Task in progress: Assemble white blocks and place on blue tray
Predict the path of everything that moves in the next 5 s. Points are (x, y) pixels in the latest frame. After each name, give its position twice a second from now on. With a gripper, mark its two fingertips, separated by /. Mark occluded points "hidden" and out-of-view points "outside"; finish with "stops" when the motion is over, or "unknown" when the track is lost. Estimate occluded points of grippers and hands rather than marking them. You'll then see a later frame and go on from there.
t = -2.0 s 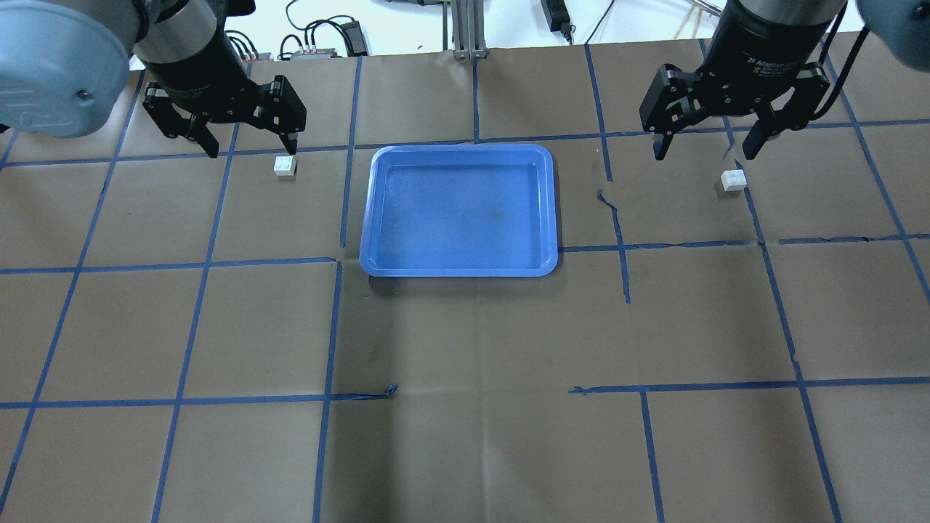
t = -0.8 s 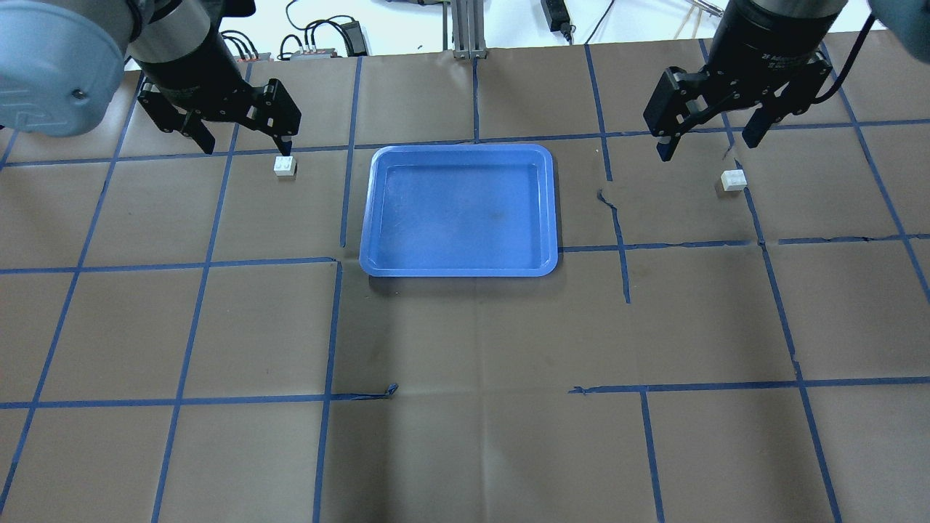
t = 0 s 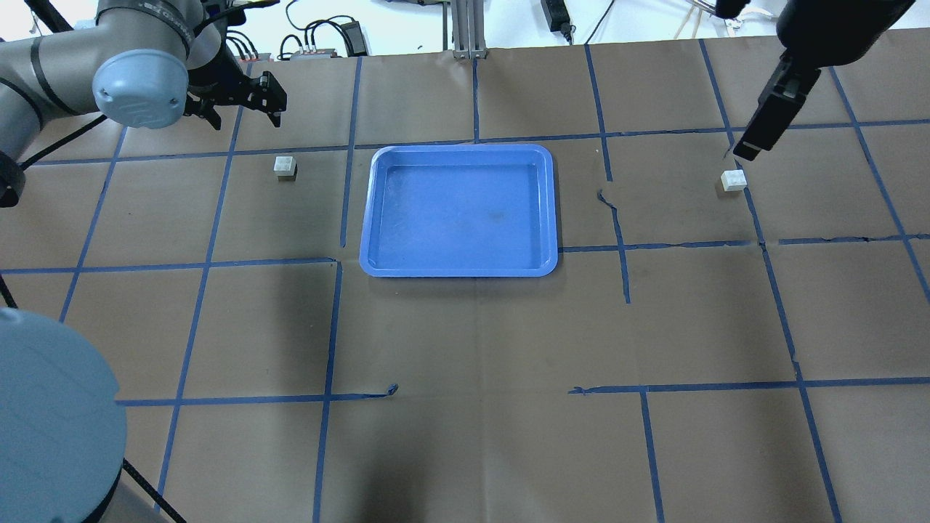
white block: (285, 167) (285, 167) (285, 167) (285, 167) (282, 164) (320, 148) (397, 174) (413, 182) (417, 180) hidden hidden
robot's left gripper: (217, 124)/(273, 121) (234, 136)/(281, 133) (255, 157)/(296, 154) (269, 169)/(295, 167) (274, 167)/(292, 165) (315, 155)/(333, 154) (388, 178)/(407, 178) (411, 188)/(430, 191) (415, 176)/(425, 190) (424, 190)/(427, 207) (444, 195)/(446, 212)
robot's right gripper: (742, 155)/(770, 102) (829, 156)/(818, 100) (863, 166)/(835, 113) (831, 164)/(813, 115) (782, 178)/(769, 134) (751, 187)/(742, 145) (738, 203)/(730, 163) (735, 201)/(728, 169) (733, 198)/(728, 172) (733, 191)/(730, 175) (741, 178)/(739, 162)

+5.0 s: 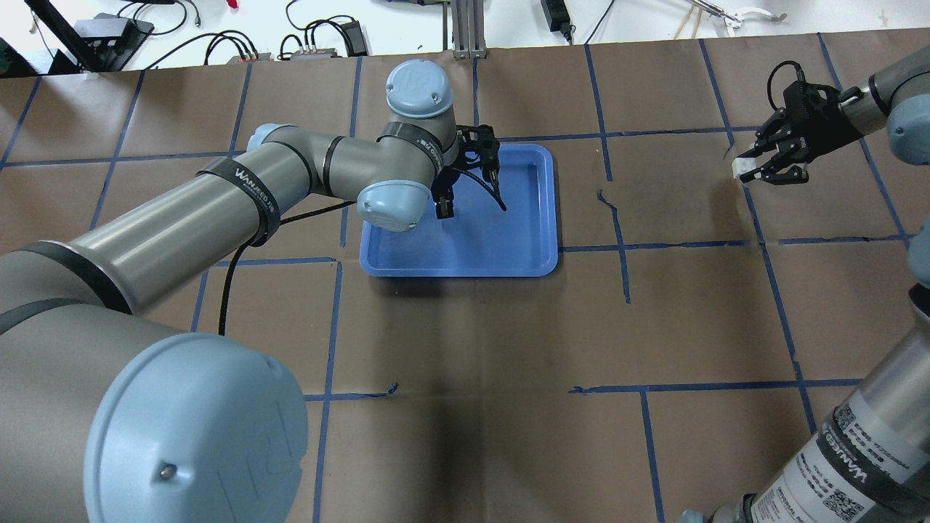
white block: (744, 167) (722, 157) (675, 156) (618, 157) (561, 158) (491, 177) (478, 202) (468, 215) stops
robot's left gripper: (444, 195)/(446, 212) (447, 202)/(451, 223) (436, 173)/(446, 217) (380, 127)/(404, 171) (289, 109)/(332, 146) (256, 137)/(318, 153) (239, 150)/(310, 154) (245, 168)/(316, 169) (201, 172)/(275, 167) (186, 159)/(261, 150) (173, 153)/(252, 149)
robot's right gripper: (741, 178)/(739, 162) (721, 169)/(717, 152) (682, 169)/(677, 153) (647, 177)/(642, 161) (558, 172)/(555, 155) (490, 190)/(489, 173) (475, 214)/(475, 197) (467, 227)/(466, 210) stops

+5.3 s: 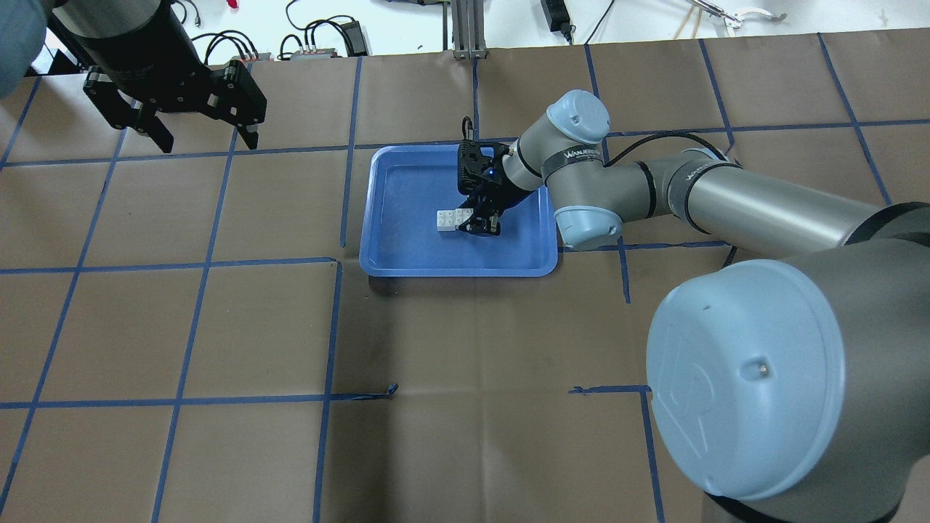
robot's right gripper: (462, 230)/(462, 214) (462, 232)/(462, 214) (463, 235)/(464, 209) (464, 239)/(466, 197) (467, 227)/(473, 186) (487, 207)/(497, 169) (537, 166)/(554, 133) (603, 135)/(638, 107) (634, 131)/(693, 114) (636, 141)/(711, 141) (644, 146)/(724, 148)

